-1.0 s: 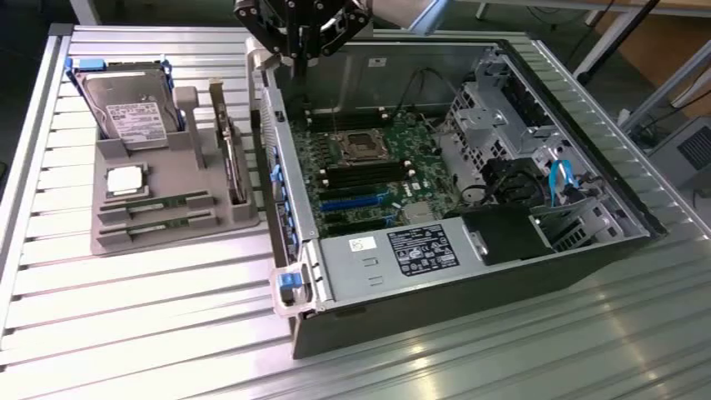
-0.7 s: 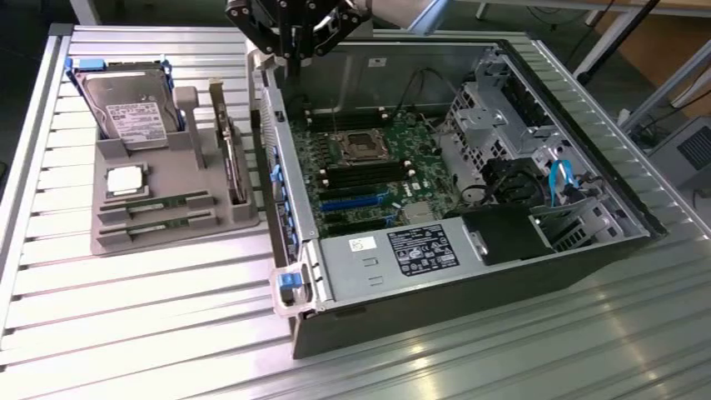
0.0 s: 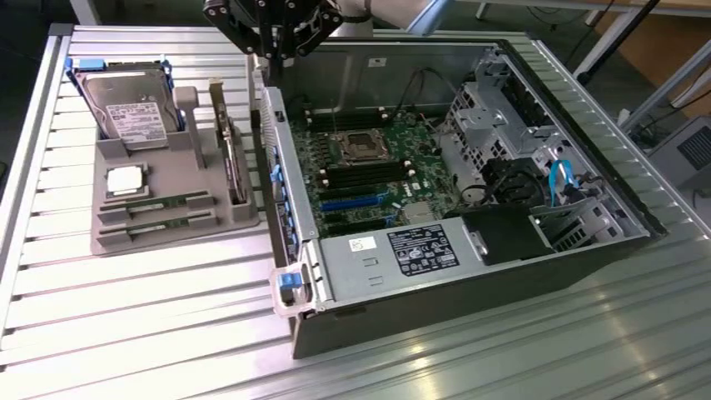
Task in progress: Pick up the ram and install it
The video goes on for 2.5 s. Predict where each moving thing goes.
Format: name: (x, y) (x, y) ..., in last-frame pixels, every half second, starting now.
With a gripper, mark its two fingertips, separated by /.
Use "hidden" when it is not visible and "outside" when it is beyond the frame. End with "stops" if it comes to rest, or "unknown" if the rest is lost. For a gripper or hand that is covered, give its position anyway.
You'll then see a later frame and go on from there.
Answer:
black robot gripper: (271, 88)/(279, 88) (237, 88)/(245, 88) (201, 89)/(209, 89) (159, 91)/(168, 90) (148, 96)/(158, 94) (146, 100)/(156, 99)

